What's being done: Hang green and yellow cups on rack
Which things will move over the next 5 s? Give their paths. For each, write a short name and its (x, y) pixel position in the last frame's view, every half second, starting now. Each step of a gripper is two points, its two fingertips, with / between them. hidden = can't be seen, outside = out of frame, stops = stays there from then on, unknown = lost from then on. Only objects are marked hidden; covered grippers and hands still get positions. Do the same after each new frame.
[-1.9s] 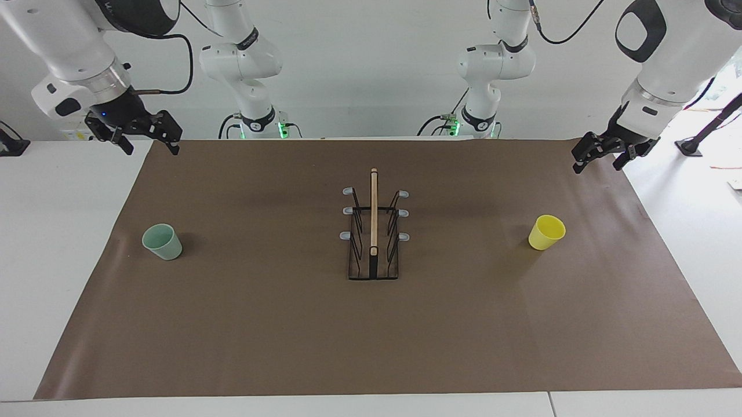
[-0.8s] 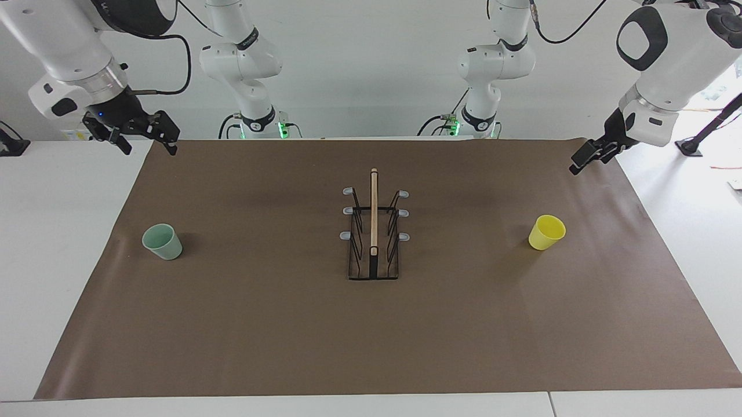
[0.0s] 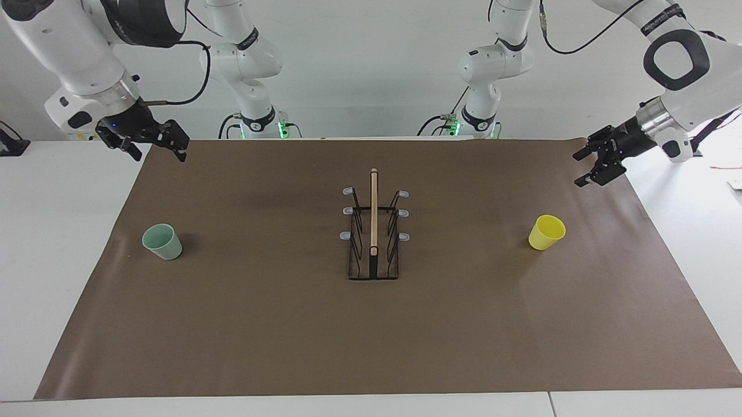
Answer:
green cup: (162, 242) (162, 242) (162, 242) (162, 242) (162, 242) (162, 242) (161, 242) (158, 243) (149, 238) (140, 222) (150, 216)
yellow cup: (546, 232) (546, 232) (546, 232) (546, 232) (546, 232) (547, 233) (552, 240) (557, 234) (532, 217) (481, 209) (446, 202)
robot's left gripper: (580, 184)/(577, 160) (603, 222)/(587, 193) (598, 239)/(580, 212) (572, 240)/(552, 216) (556, 245)/(534, 222) (555, 250)/(531, 228) (545, 257)/(528, 242) (568, 259)/(546, 244) (548, 239)/(534, 221) (487, 230)/(487, 213) (447, 220)/(451, 204)
robot's right gripper: (140, 158)/(182, 159) (146, 204)/(186, 207) (159, 230)/(198, 223) (172, 243)/(192, 215) (188, 254)/(196, 225) (183, 263)/(187, 234) (162, 263)/(167, 234) (157, 263)/(162, 237) (147, 260)/(154, 241) (133, 237)/(149, 220) (138, 233)/(159, 217)

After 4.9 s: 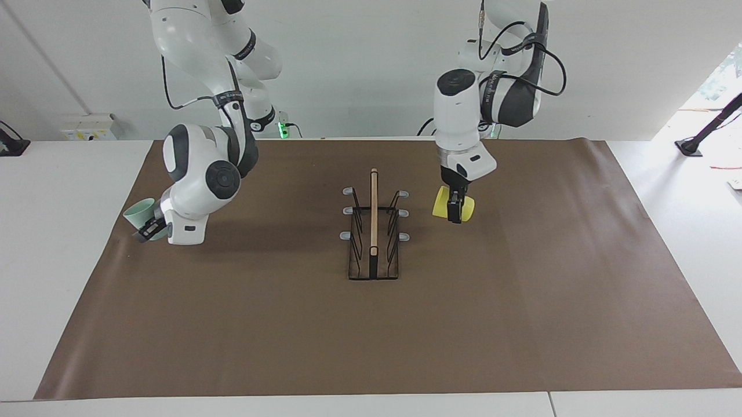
green cup: (145, 218) (168, 212) (206, 195) (261, 177) (308, 174) (340, 171) (346, 172) (342, 181) (346, 184) (350, 187) (350, 191)
yellow cup: (453, 205) (424, 191) (405, 184) (401, 193) (401, 203) stops
robot's left gripper: (458, 224)/(462, 207) (423, 208)/(429, 192) (409, 199)/(416, 184) (404, 200)/(413, 181) (414, 203)/(425, 182) (469, 218)/(492, 200) (525, 220)/(556, 210) (572, 187)/(604, 182) (575, 165)/(610, 163) (567, 166)/(602, 165) (573, 168)/(608, 165)
robot's right gripper: (140, 234)/(159, 218) (137, 234)/(157, 217) (196, 203)/(216, 184) (264, 190)/(280, 168) (307, 189)/(320, 165) (345, 188)/(357, 164) (351, 188)/(364, 166) (346, 194)/(359, 173) (348, 201)/(361, 180) (351, 203)/(364, 183) (352, 206)/(364, 187)

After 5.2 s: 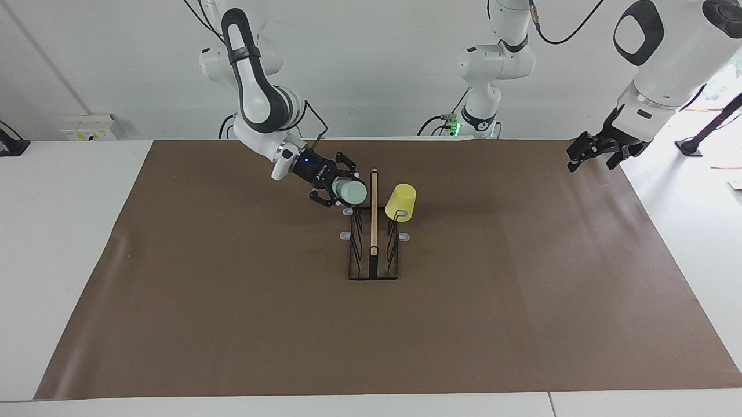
robot's right gripper: (352, 206)/(364, 186) (341, 211)/(359, 183) (308, 216)/(325, 186) (252, 220)/(267, 186) (201, 215)/(223, 181) (181, 210)/(212, 182) (160, 155)/(200, 136) (164, 144)/(206, 139) (149, 144)/(189, 143) (148, 144)/(188, 142) (142, 145)/(182, 144)

